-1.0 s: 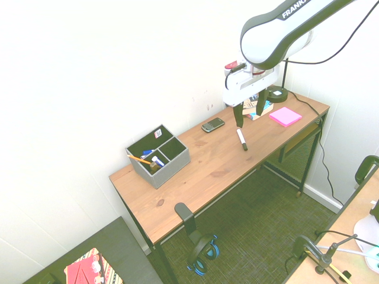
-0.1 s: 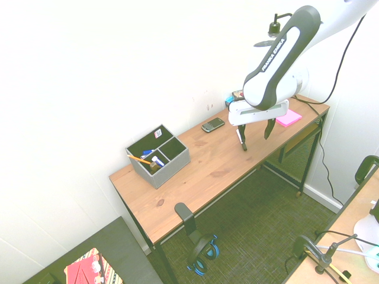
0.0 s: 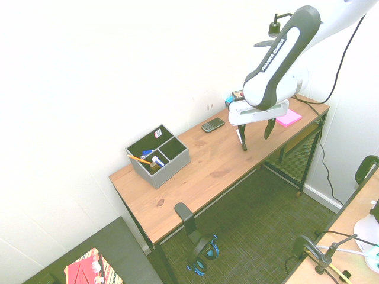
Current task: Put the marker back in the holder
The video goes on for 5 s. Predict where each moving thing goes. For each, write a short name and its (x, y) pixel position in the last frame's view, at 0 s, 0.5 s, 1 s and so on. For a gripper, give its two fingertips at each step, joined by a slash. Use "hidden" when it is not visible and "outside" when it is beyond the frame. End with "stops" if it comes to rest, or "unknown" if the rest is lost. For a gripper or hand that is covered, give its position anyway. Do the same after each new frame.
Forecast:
white marker with black cap: (242, 140) (242, 140) (242, 140) (243, 140) (237, 139) (192, 131) (159, 129) (163, 134) (163, 137) (158, 140) (151, 147)
robot gripper: (243, 143)/(266, 139) (240, 145)/(261, 142) (240, 145)/(253, 143) (242, 147)/(248, 146) (237, 146)/(241, 145) (191, 133)/(195, 136) (158, 131)/(162, 134) (162, 137)/(165, 139) (161, 139)/(165, 142) (157, 137)/(163, 142) (154, 135)/(165, 143)

